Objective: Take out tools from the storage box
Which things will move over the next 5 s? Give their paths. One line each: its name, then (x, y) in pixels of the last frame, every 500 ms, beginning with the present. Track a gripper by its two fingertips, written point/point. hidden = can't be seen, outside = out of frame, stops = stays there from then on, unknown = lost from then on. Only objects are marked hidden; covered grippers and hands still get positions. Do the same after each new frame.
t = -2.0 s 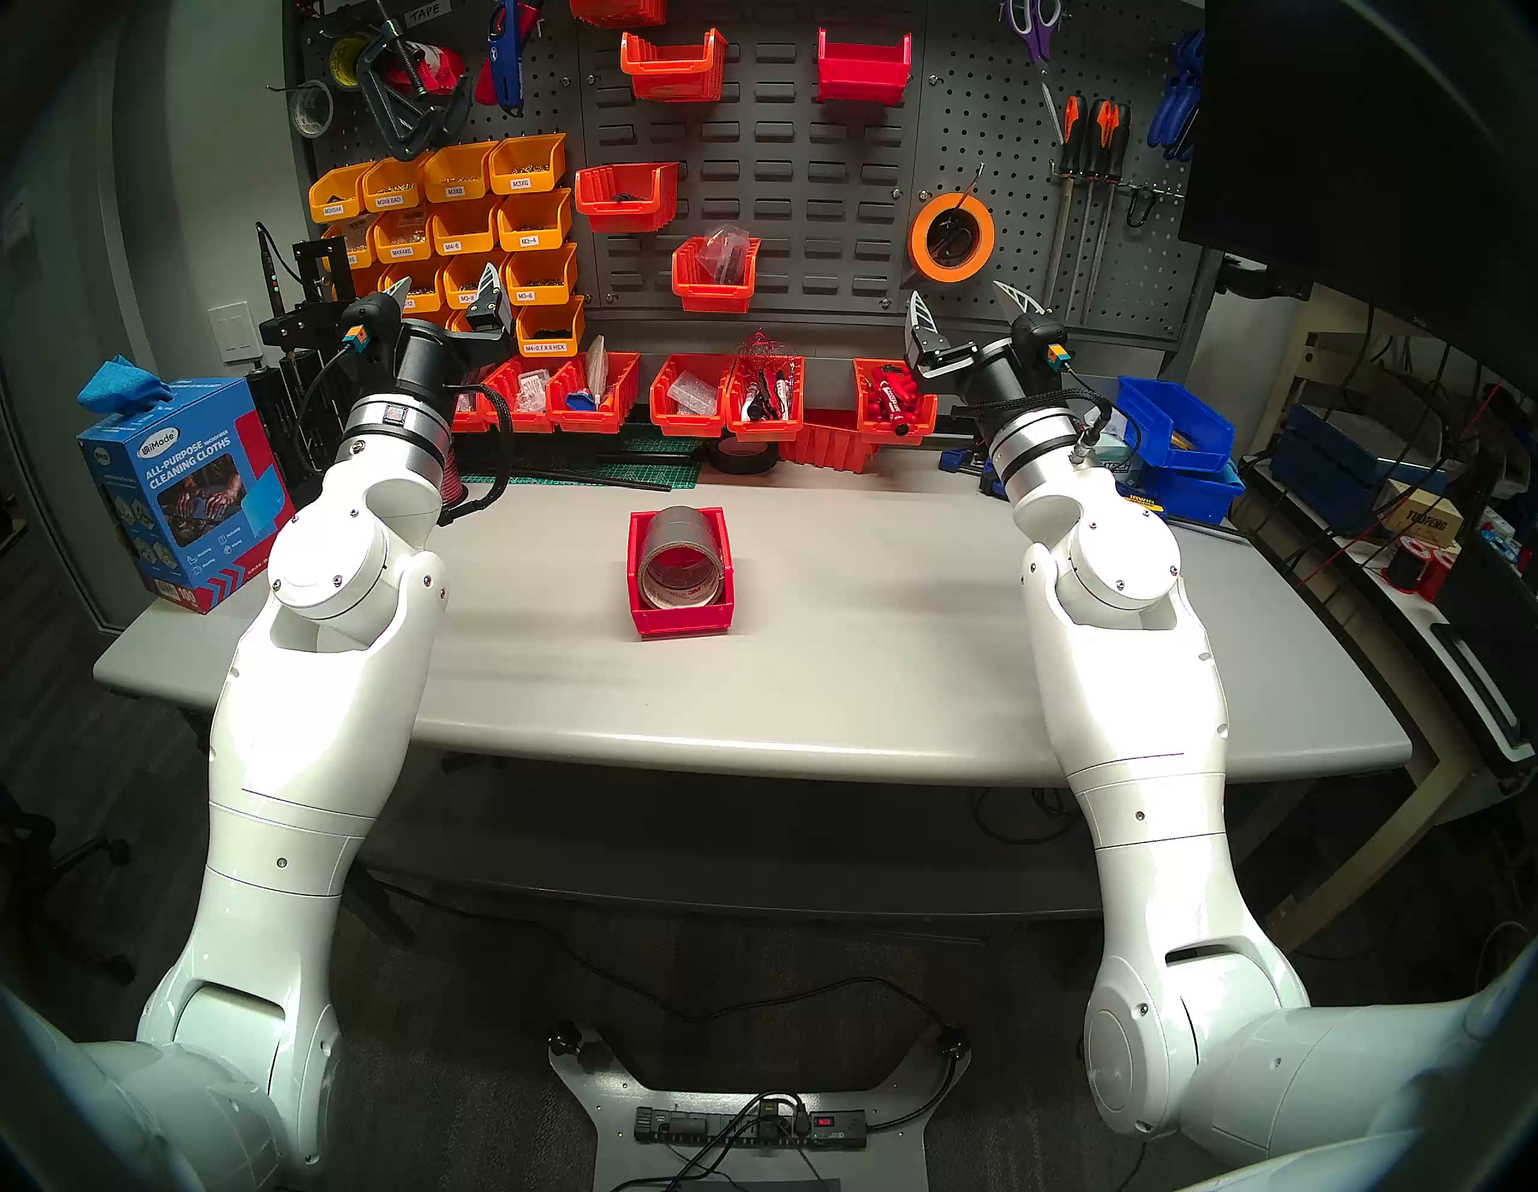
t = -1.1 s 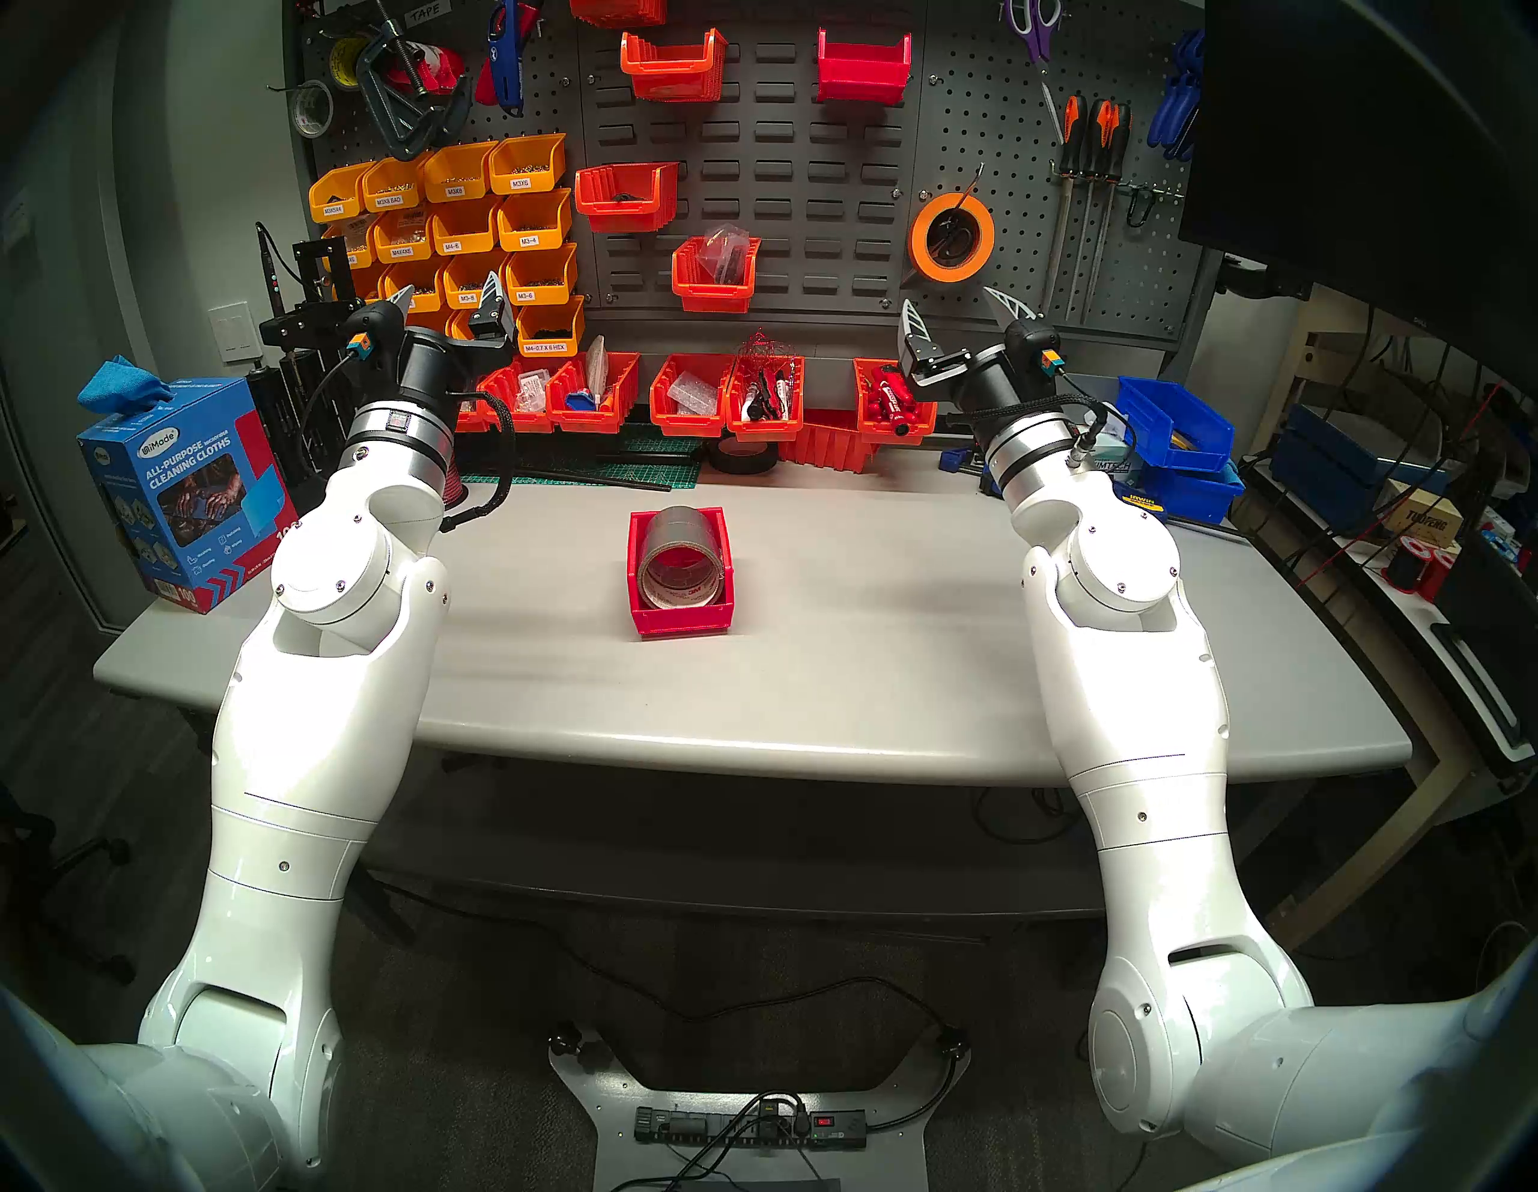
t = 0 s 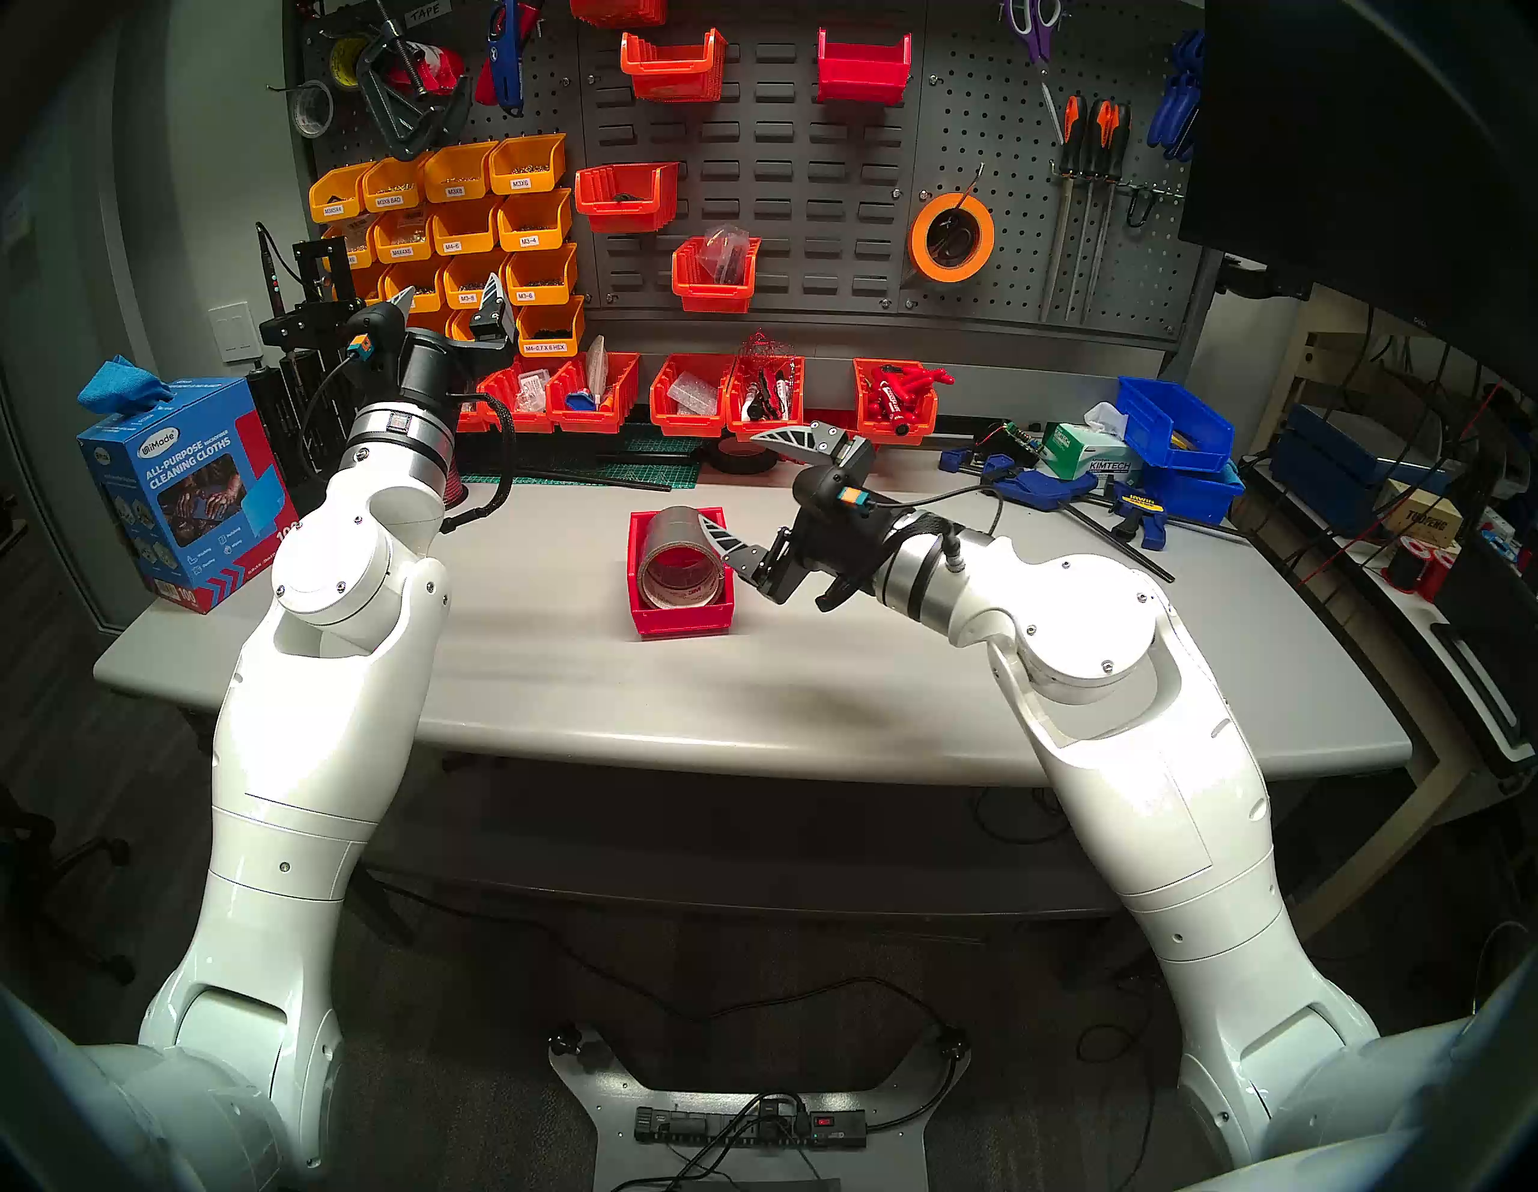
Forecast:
red storage bin: (680, 574) (680, 574) (680, 574) (680, 574) (682, 571) (681, 568) (684, 527) (681, 498) (682, 515) (711, 525) (723, 521)
grey duct tape roll: (680, 565) (680, 565) (680, 565) (680, 565) (688, 557) (690, 553) (694, 510) (691, 484) (691, 502) (717, 511) (733, 505)
grey duct tape roll: (680, 541) (680, 541) (680, 541) (680, 541) (678, 537) (676, 534) (681, 497) (676, 472) (677, 488) (705, 499) (721, 495)
robot's left gripper: (401, 310)/(483, 299) (401, 310)/(483, 299) (401, 310)/(483, 299) (401, 310)/(483, 299) (401, 310)/(483, 299) (401, 310)/(483, 299) (401, 310)/(484, 299) (401, 310)/(484, 299) (403, 310)/(485, 300) (459, 336)/(537, 341) (501, 432)/(570, 441)
robot's right gripper: (786, 458)/(737, 534) (719, 495)/(686, 576) (698, 504)/(679, 588) (701, 507)/(694, 588) (715, 487)/(710, 566) (711, 527)/(711, 529) (722, 483)/(722, 485) (718, 459)/(718, 461) (724, 481)/(723, 483) (752, 494)/(751, 496) (765, 490)/(764, 492)

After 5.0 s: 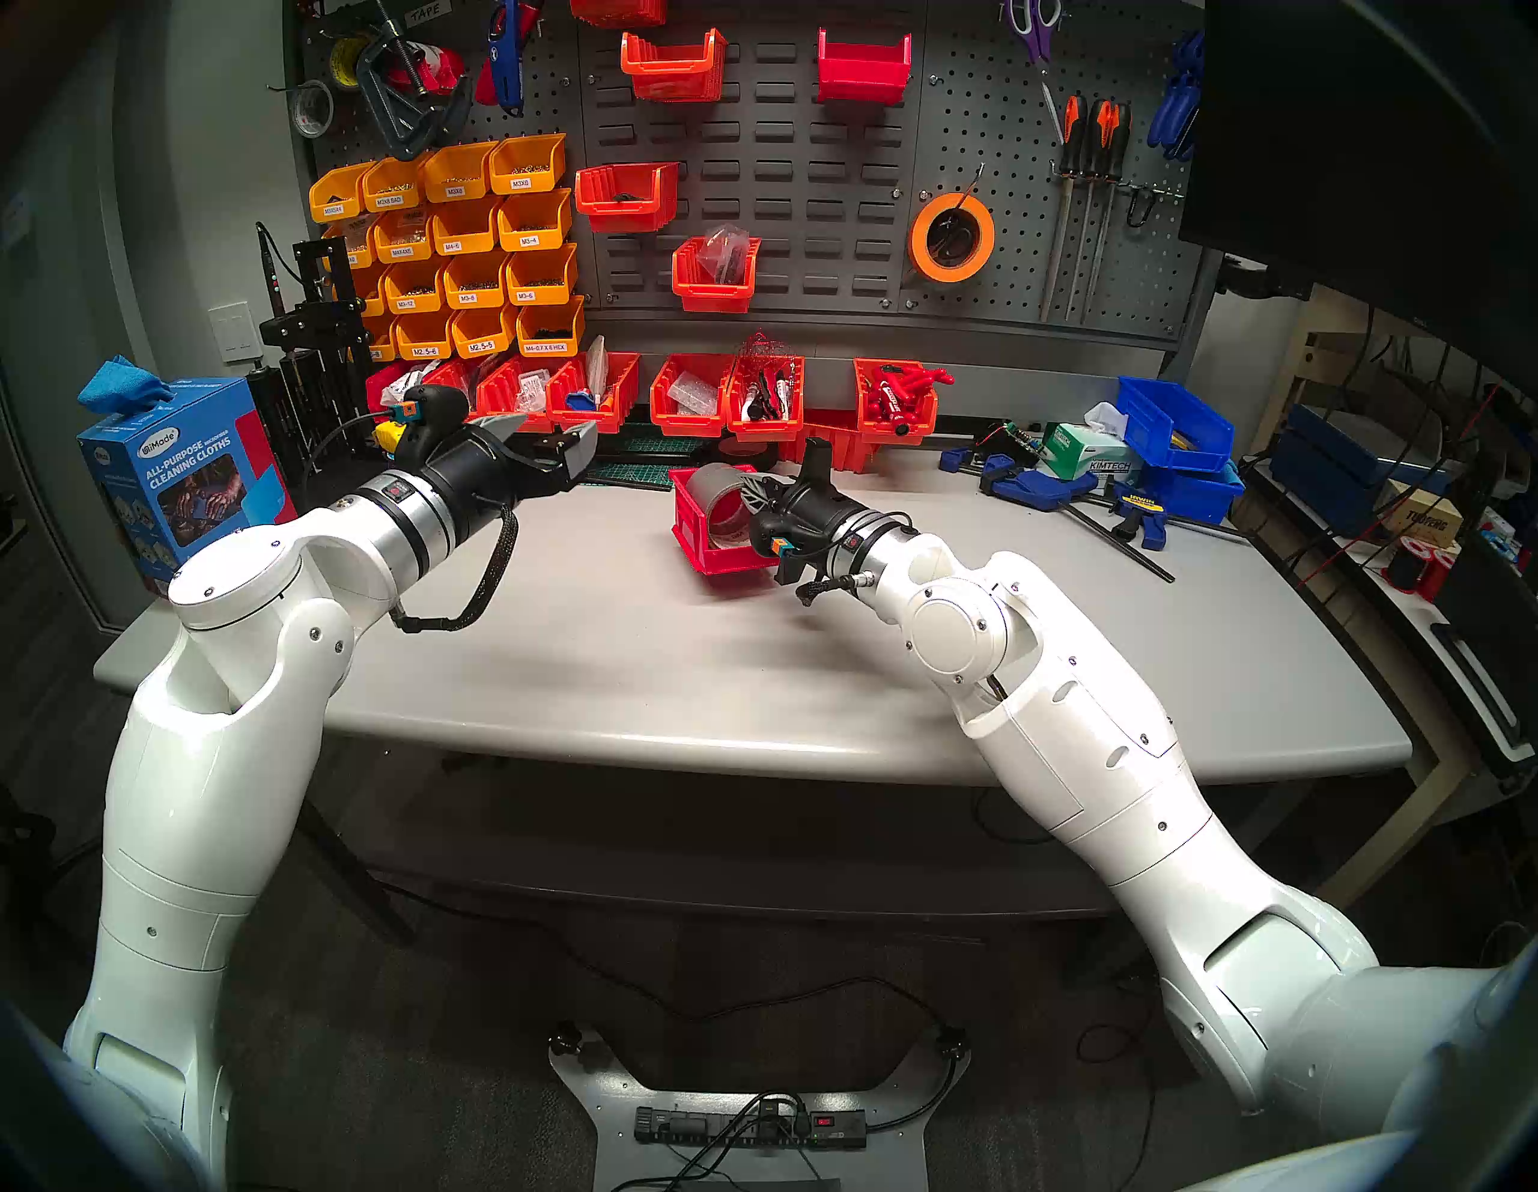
red storage bin: (723, 521) (725, 507) (723, 493) (721, 490) (723, 512) (723, 507) (725, 502) (729, 514) (730, 535) (713, 541) (691, 540)
grey duct tape roll: (733, 505) (735, 491) (733, 477) (731, 475) (733, 495) (728, 488) (726, 486) (733, 470) (751, 447) (795, 437) (840, 467)
grey duct tape roll: (721, 495) (723, 481) (720, 467) (717, 465) (719, 486) (716, 478) (721, 475) (727, 493) (730, 519) (717, 519) (695, 517)
robot's left gripper: (501, 432)/(570, 441) (554, 501)/(622, 513) (609, 511)/(681, 538) (617, 523)/(690, 551) (617, 502)/(692, 525) (625, 523)/(699, 541) (668, 532)/(671, 533) (671, 538)/(674, 538) (676, 557)/(678, 558) (667, 559)/(669, 560) (624, 555)/(626, 556)
robot's right gripper: (765, 490)/(764, 492) (766, 478)/(765, 480) (764, 465)/(764, 467) (767, 458)/(766, 460) (769, 482)/(768, 483) (767, 472)/(767, 474) (765, 469)/(764, 471) (766, 463)/(766, 465) (792, 417)/(791, 419) (819, 407)/(818, 409) (901, 424)/(900, 426)

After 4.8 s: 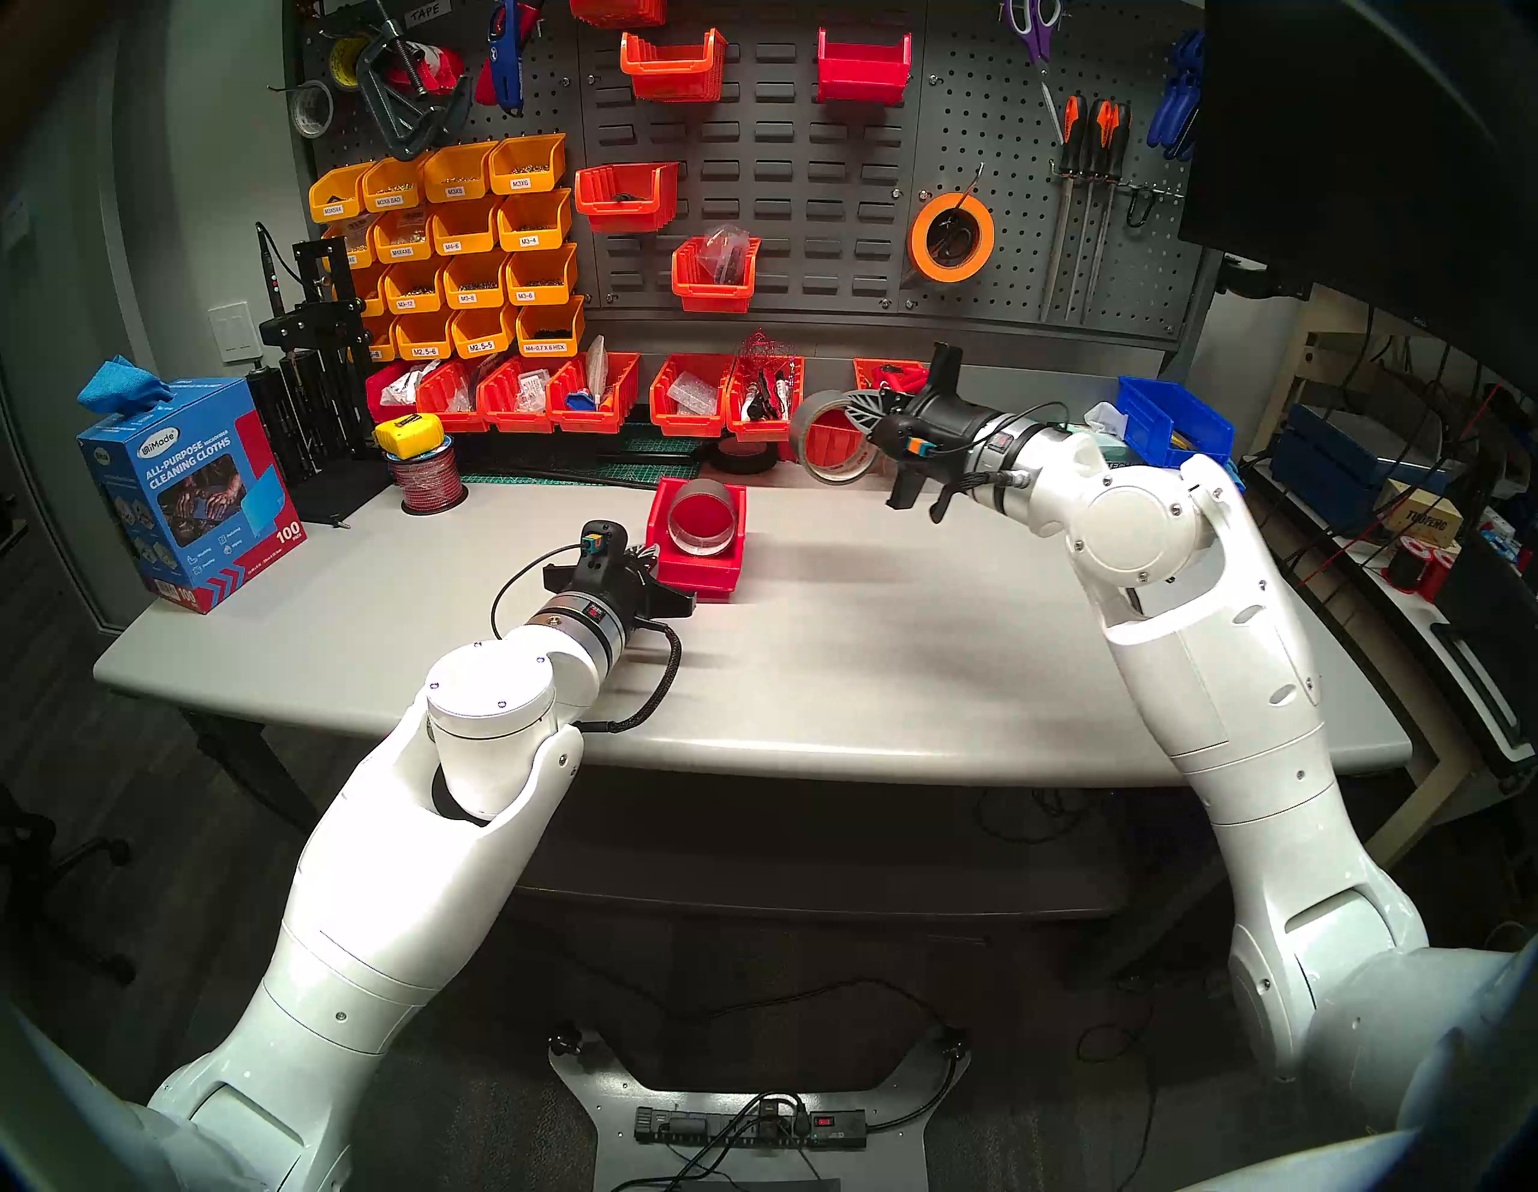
grey duct tape roll: (831, 435) (854, 514) (887, 596) (899, 630) (896, 635) stops
robot's left gripper: (638, 558)/(641, 558) (627, 550)/(634, 551) (598, 537)/(669, 546) (575, 515)/(647, 518) (557, 507)/(629, 505) (556, 504)/(626, 500) (557, 506)/(627, 501) (492, 473)/(562, 460) (416, 434)/(488, 415) (397, 417)/(470, 398) (391, 410)/(463, 391)
robot's right gripper: (880, 410)/(879, 412) (906, 467)/(906, 469) (920, 557)/(921, 559) (916, 571)/(917, 573) (878, 541)/(915, 606) (883, 532)/(925, 595) (869, 442)/(906, 511) (797, 400)/(818, 474) (744, 397)/(749, 472) (697, 392)/(691, 467) (677, 440)/(676, 514)

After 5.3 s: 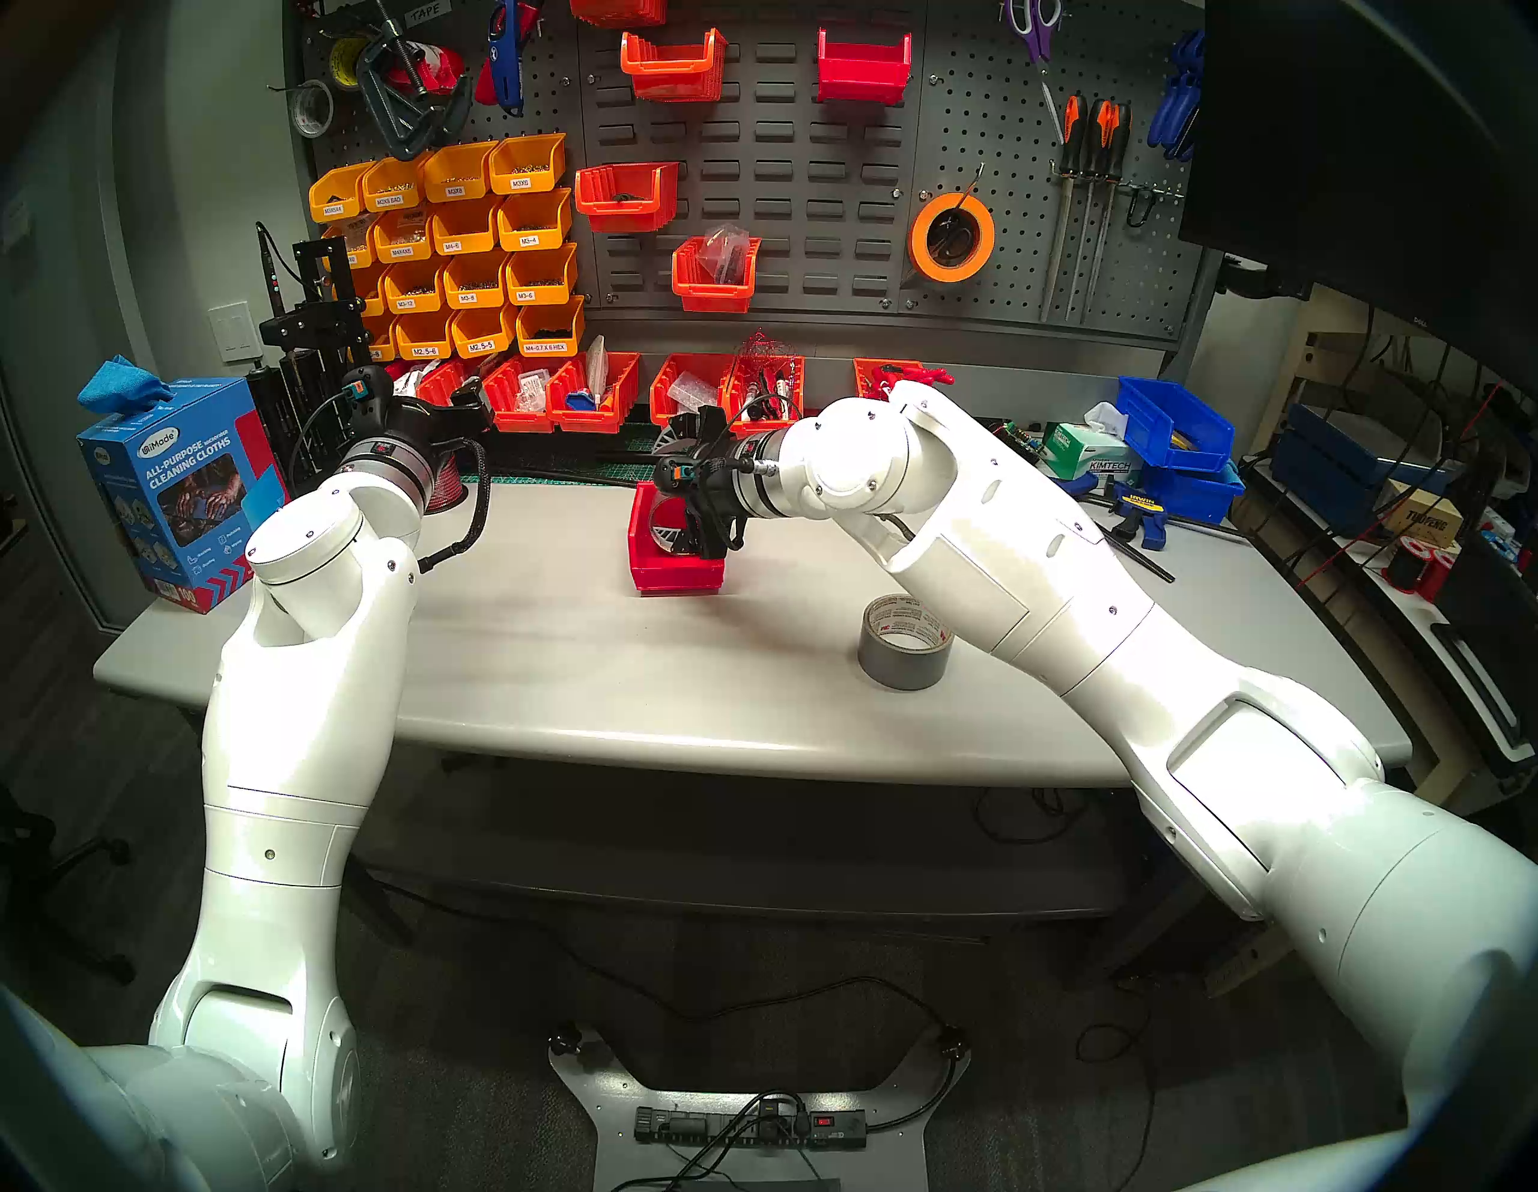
grey duct tape roll: (682, 517) (680, 513) (674, 507) (662, 496) (697, 445) (778, 414) (870, 449) (920, 533) (928, 549) (926, 562) (933, 581)
robot's right gripper: (677, 449)/(678, 522) (689, 444)/(693, 513) (683, 454)/(685, 486) (676, 460)/(676, 462) (710, 399)/(710, 401) (811, 361)/(811, 364) (908, 393)/(908, 395) (959, 477)/(959, 480) (963, 476)/(964, 478) (946, 493)/(947, 494) (954, 507)/(955, 509)

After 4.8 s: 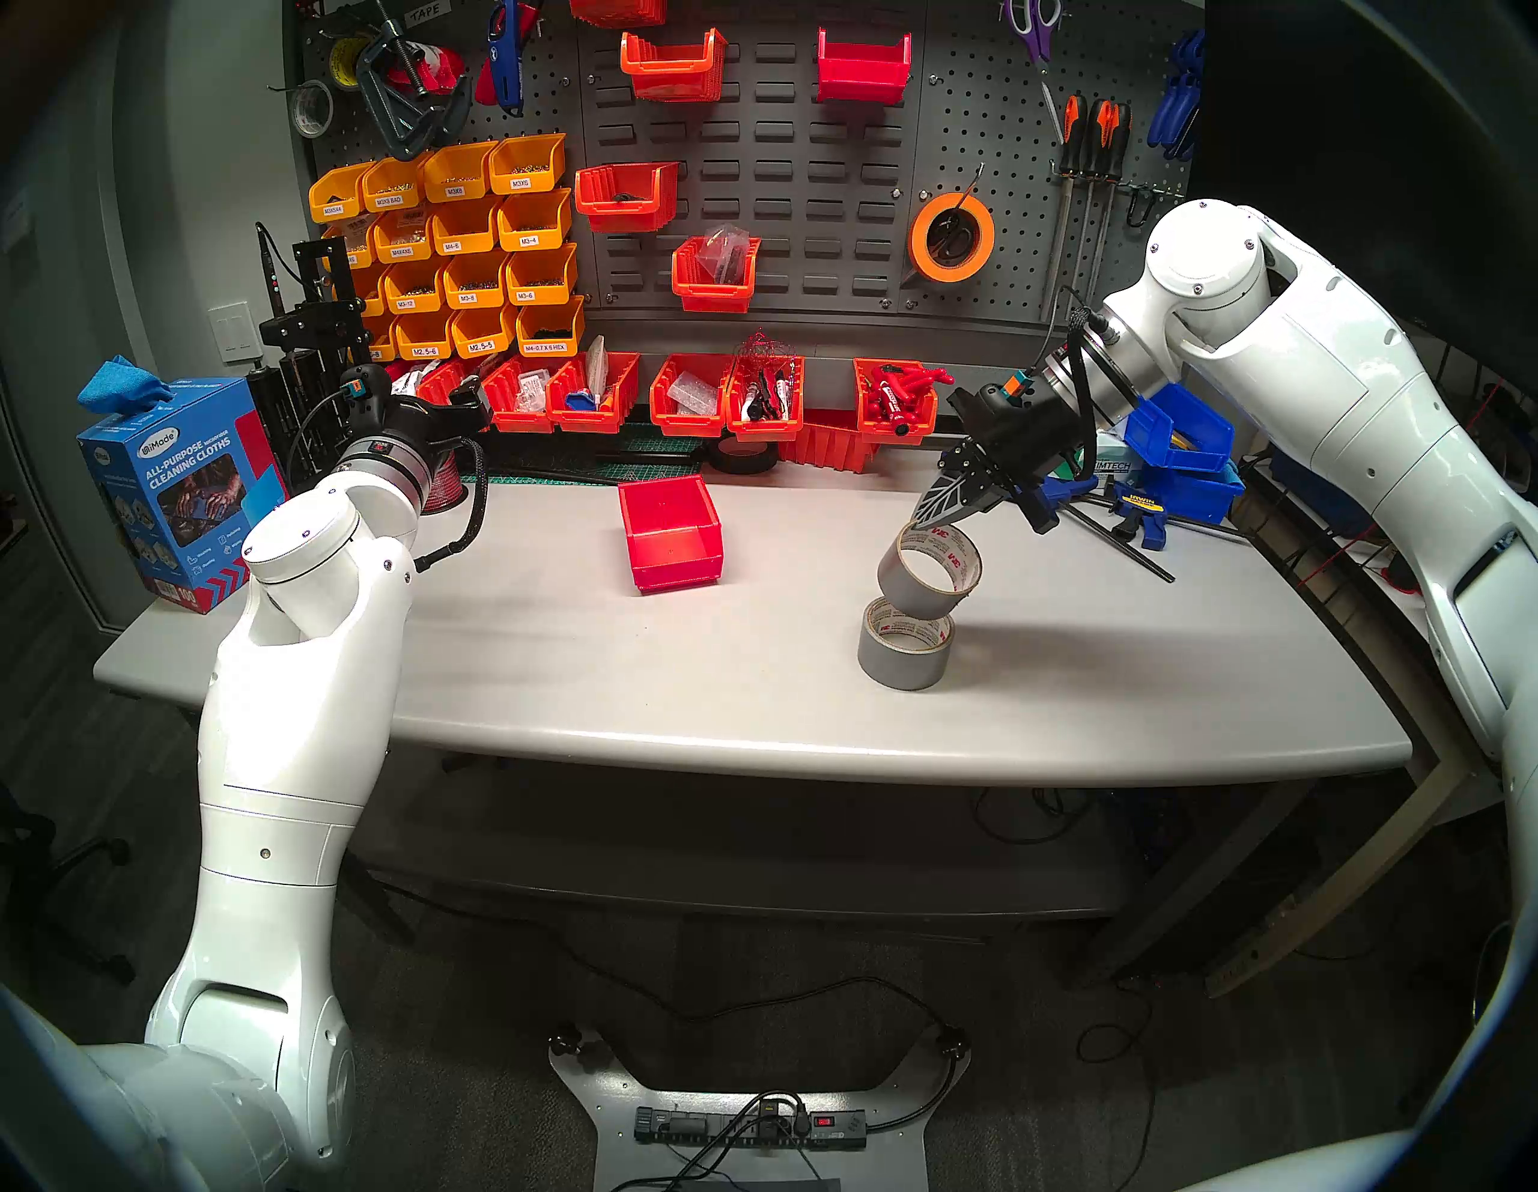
grey duct tape roll: (930, 570) (937, 594) (939, 604) (938, 605) (931, 606) (918, 601) (905, 593) stops
robot's right gripper: (951, 498)/(952, 500) (955, 520)/(956, 522) (948, 535)/(949, 537) (946, 529)/(947, 531) (932, 533)/(934, 535) (921, 530)/(923, 532) (904, 519)/(905, 521) (904, 522)/(905, 524) (878, 502)/(935, 554) (870, 472)/(925, 527) (850, 397)/(896, 460)

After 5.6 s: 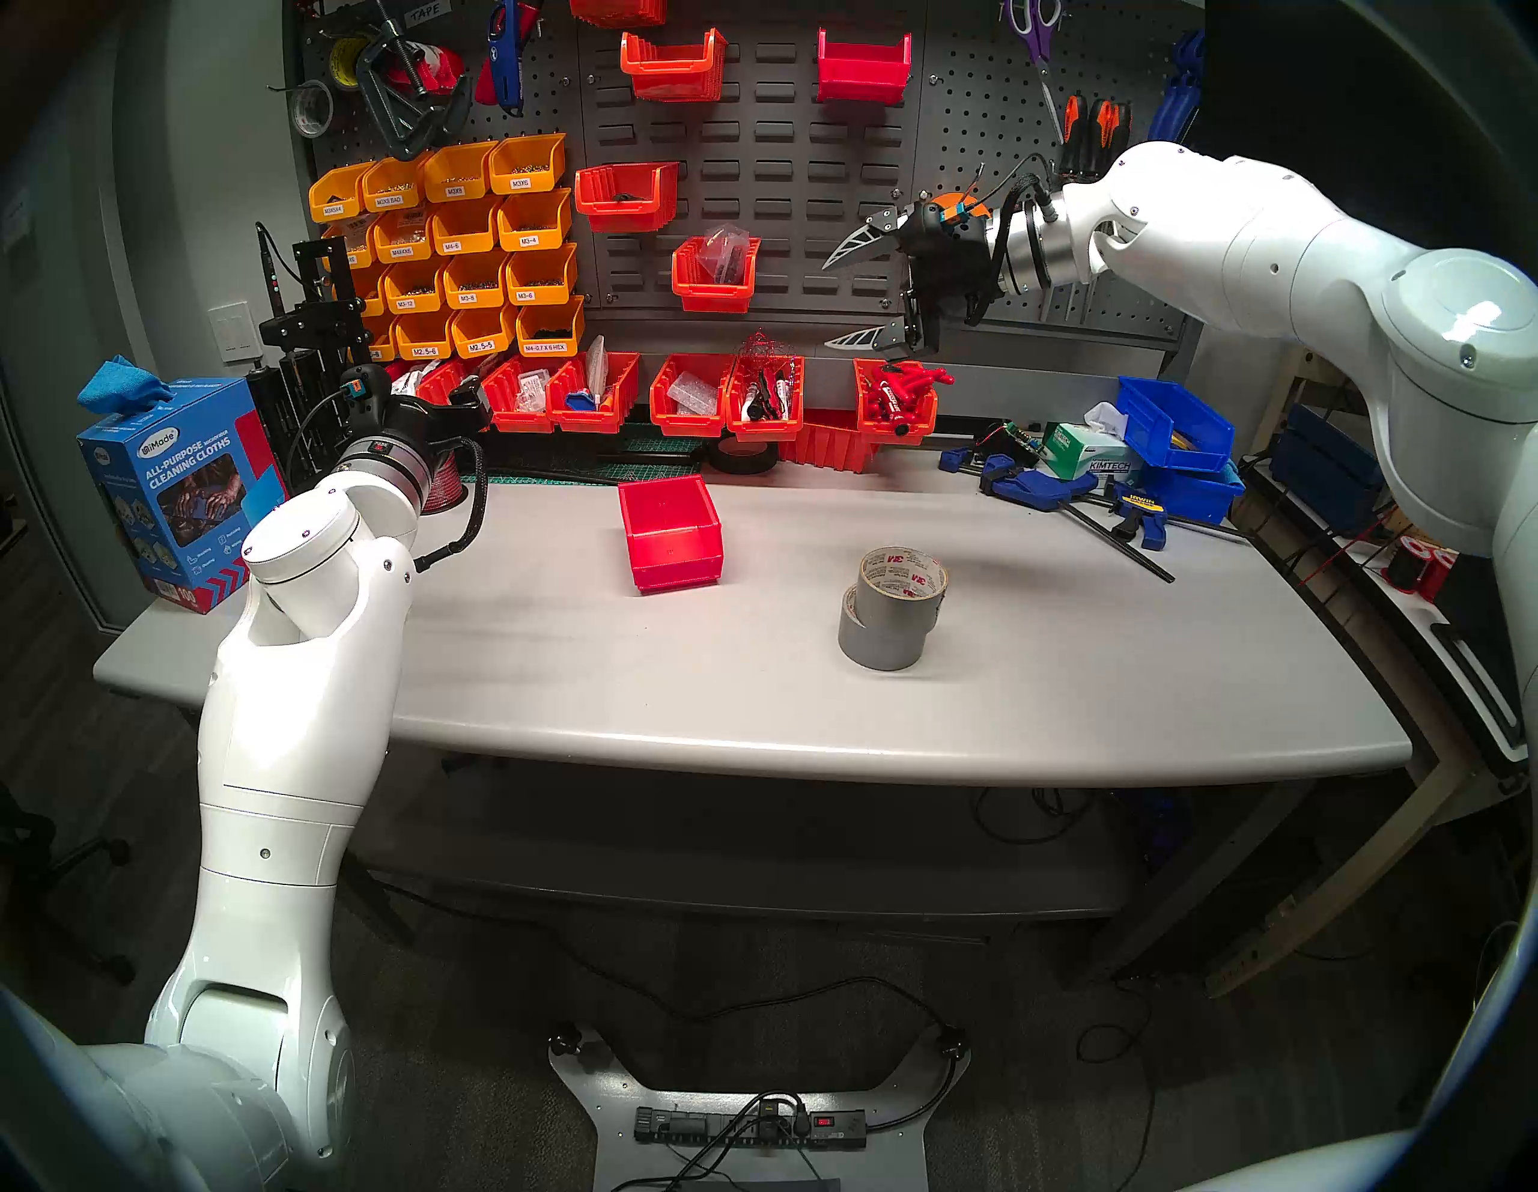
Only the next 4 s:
robot's left gripper: (390, 407)/(462, 388) (390, 407)/(462, 388) (474, 404)/(547, 387) (543, 522)/(617, 511) (553, 544)/(624, 528) (557, 533)/(627, 515) (569, 516)/(641, 502) (585, 545)/(657, 538) (582, 542)/(650, 537)
robot's right gripper: (868, 254)/(869, 327) (929, 218)/(898, 279) (954, 203)/(910, 258) (948, 205)/(900, 260) (947, 213)/(897, 268) (952, 222)/(900, 277) (963, 222)/(909, 277) (972, 210)/(916, 265) (979, 207)/(922, 262)

